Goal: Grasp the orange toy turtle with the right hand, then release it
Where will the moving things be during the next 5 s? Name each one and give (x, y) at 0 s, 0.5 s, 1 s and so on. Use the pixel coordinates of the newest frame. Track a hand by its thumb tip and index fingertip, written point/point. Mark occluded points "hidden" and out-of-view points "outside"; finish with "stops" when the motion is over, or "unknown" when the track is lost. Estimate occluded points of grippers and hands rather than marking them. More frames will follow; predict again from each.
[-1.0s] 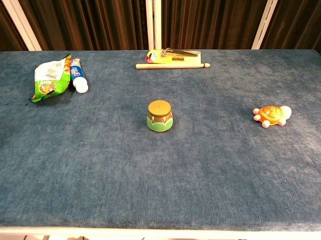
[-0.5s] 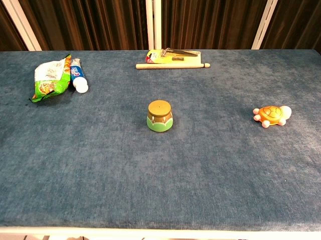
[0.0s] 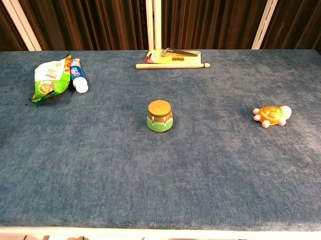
orange toy turtle: (272, 116) (272, 116) (269, 113) (270, 112) (272, 115) (273, 114) (275, 109) (271, 113) (268, 116) (271, 118) (275, 119)
right robot hand: outside (288, 121)/(264, 77) (274, 119)/(257, 101) (272, 118)/(261, 100) (277, 125)/(258, 89) (274, 117)/(269, 104) (274, 113)/(273, 107) (281, 120)/(266, 83) (279, 124)/(260, 87) (273, 121)/(264, 105) (274, 121)/(271, 111)

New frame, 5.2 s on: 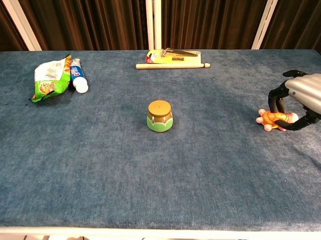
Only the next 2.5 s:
orange toy turtle: (277, 120) (272, 116) (275, 117) (278, 111) (272, 111) (263, 115)
right robot hand: (276, 121)/(273, 112) (282, 130)/(260, 86) (279, 125)/(268, 99) (275, 119)/(276, 106) (285, 115)/(279, 83) (298, 116)/(281, 55)

